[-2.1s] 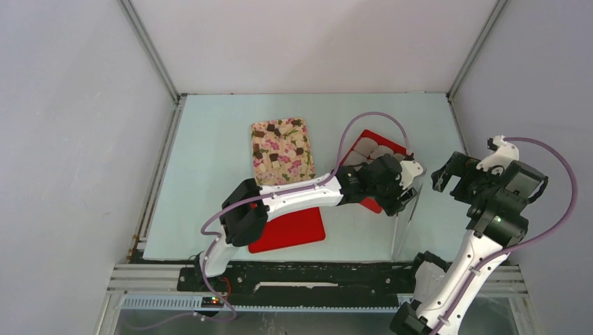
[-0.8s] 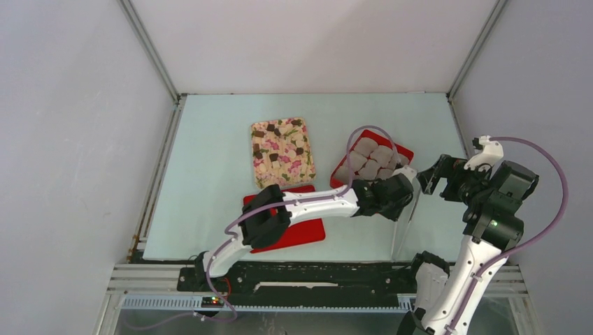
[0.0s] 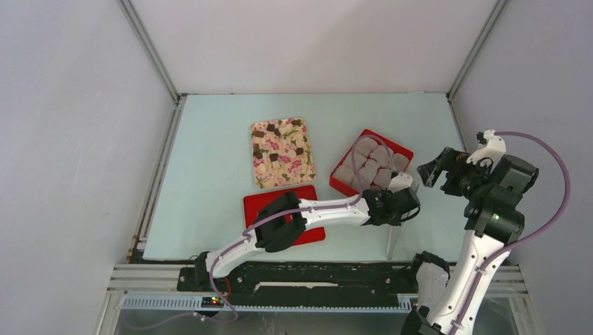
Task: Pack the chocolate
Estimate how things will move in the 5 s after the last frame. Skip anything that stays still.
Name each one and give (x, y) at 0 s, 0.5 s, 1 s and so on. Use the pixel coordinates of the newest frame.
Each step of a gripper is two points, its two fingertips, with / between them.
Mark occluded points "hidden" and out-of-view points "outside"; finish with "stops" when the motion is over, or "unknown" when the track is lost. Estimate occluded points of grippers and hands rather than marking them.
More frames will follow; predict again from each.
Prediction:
metal tongs with white handle: (401, 221) (408, 213) (392, 174) (340, 100) (324, 104) (324, 106) (324, 106) (325, 107) (327, 135) (329, 157) (332, 169)
robot's left gripper: (391, 214)/(395, 215) (394, 214)/(394, 214) (400, 161)/(400, 161) (336, 103)/(336, 103) (325, 108)/(325, 108) (326, 110)/(326, 110) (326, 110)/(326, 110) (317, 118)/(322, 108) (264, 149)/(282, 155) (272, 141)/(281, 165) (316, 144)/(311, 169)
robot's right gripper: (420, 167)/(446, 172) (420, 166)/(446, 172) (419, 147)/(447, 145) (399, 141)/(413, 139) (353, 130)/(361, 128) (317, 140)/(324, 136) (317, 143)/(322, 140) (331, 140)/(333, 139) (347, 157)/(349, 154) (348, 176)/(350, 173) (346, 187)/(348, 184)

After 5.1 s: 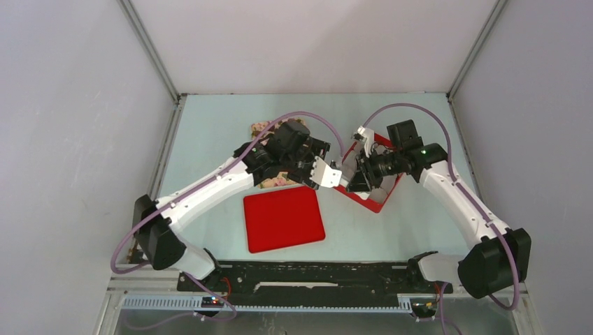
metal tongs with white handle: (333, 172) (335, 178) (339, 179) (343, 180) (347, 181) (351, 171) (331, 158) (316, 158) (302, 161) (298, 165) (302, 166)
robot's left gripper: (317, 146)/(311, 170) (314, 157)/(312, 167) (318, 170)/(317, 178) (324, 175)/(323, 182) (329, 158)/(328, 185) (249, 144)/(267, 166) (201, 173)/(228, 175) (226, 184)/(247, 194) (224, 177)/(245, 189) stops
robot's right gripper: (346, 189)/(348, 186) (351, 192)/(352, 189) (343, 189)/(349, 181) (342, 186)/(346, 182) (345, 183)/(347, 182) (354, 176)/(357, 173) (336, 159)/(341, 153) (316, 166)/(321, 159) (307, 167)/(313, 160) (301, 171)/(307, 164) (306, 173)/(310, 168)

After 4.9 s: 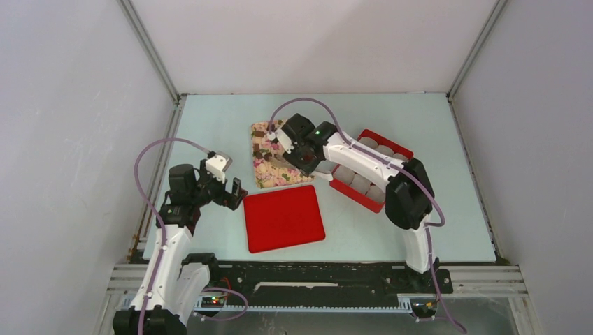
metal tongs with white handle: (300, 167) (322, 155) (365, 146) (387, 151) (389, 151) (387, 152) (386, 152) (376, 152) (353, 158) (336, 170) (332, 169)
tan chocolate piece: (274, 161) (293, 147) (338, 135) (364, 138) (367, 140) (365, 144) (364, 147) hidden hidden hidden hidden
robot's right gripper: (305, 173)/(309, 167) (322, 160)/(326, 155) (369, 149)/(375, 145) (391, 157)/(397, 154) (391, 154)/(397, 152) (389, 154)/(395, 152) (388, 155)/(394, 152) (388, 154)/(395, 152) (353, 164)/(357, 160) (338, 178)/(343, 171) (333, 170)/(338, 163)

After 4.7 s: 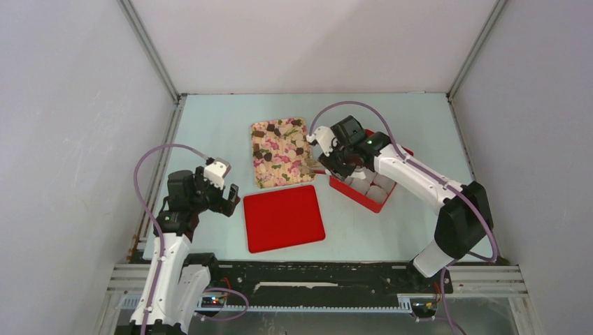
metal tongs with white handle: (334, 170) (331, 167) (336, 159) (335, 164) (332, 169) (328, 170) (323, 170) (320, 172) (323, 169) stops
robot's right gripper: (335, 175)/(340, 167) (333, 169)/(337, 164) (339, 163)/(342, 158) (338, 168)/(341, 162) (335, 172)/(339, 166) (331, 174)/(335, 167) (326, 175)/(331, 168) (321, 179)/(326, 171) (321, 177)/(326, 169) (327, 169)/(332, 161) (325, 170)/(331, 162)

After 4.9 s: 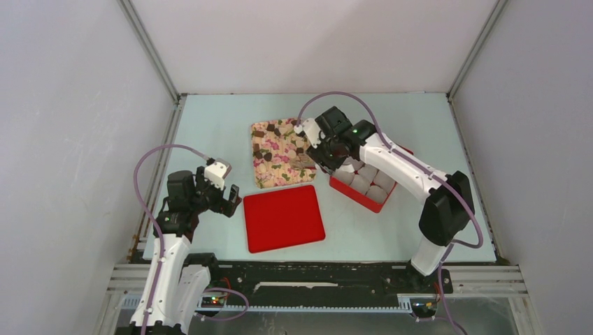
metal tongs with white handle: (322, 165) (324, 166) (343, 158) (376, 155) (394, 156) (393, 157) (391, 157) (385, 156) (359, 151) (323, 150) (312, 155)
tan chocolate piece: (297, 165) (301, 161) (315, 149) (352, 142) (376, 143) (378, 149) (380, 153) (383, 155) hidden hidden hidden
robot's right gripper: (325, 170)/(331, 162) (326, 170)/(331, 165) (333, 167)/(336, 163) (390, 157)/(395, 153) (409, 161)/(413, 157) (405, 162)/(409, 158) (403, 164)/(406, 160) (399, 164)/(406, 157) (365, 157)/(371, 151) (319, 156)/(323, 150) (314, 162)/(319, 156)

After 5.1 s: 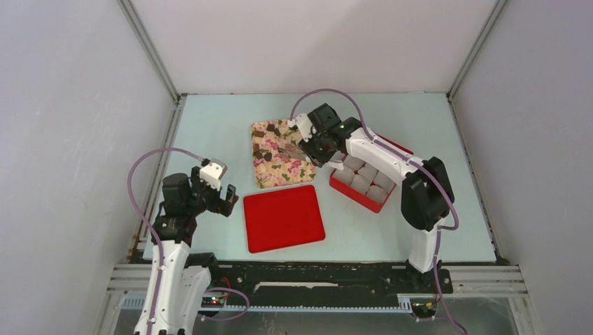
metal tongs with white handle: (311, 157) (313, 155) (317, 155) (318, 155) (328, 150) (392, 162) (418, 172) (418, 173) (414, 169) (390, 164) (333, 161)
cream chocolate piece: (292, 147) (292, 147) (293, 147) (294, 146) (297, 138) (364, 141) (395, 156) (397, 161) (395, 163) hidden hidden
robot's left gripper: (215, 185)/(237, 196) (215, 185)/(237, 196) (215, 185)/(237, 196) (215, 185)/(237, 196) (216, 185)/(238, 196) (231, 177)/(249, 190) (264, 176)/(279, 196) (263, 176)/(277, 196) (261, 178)/(276, 198) (255, 175)/(271, 195) (233, 168)/(254, 185)
robot's right gripper: (315, 163)/(320, 157) (316, 160)/(321, 154) (320, 161)/(324, 155) (321, 160)/(324, 156) (331, 153)/(334, 149) (396, 165)/(401, 161) (424, 180)/(429, 178) (419, 178)/(425, 176) (418, 173)/(426, 170) (391, 169)/(398, 164) (338, 166)/(342, 160)

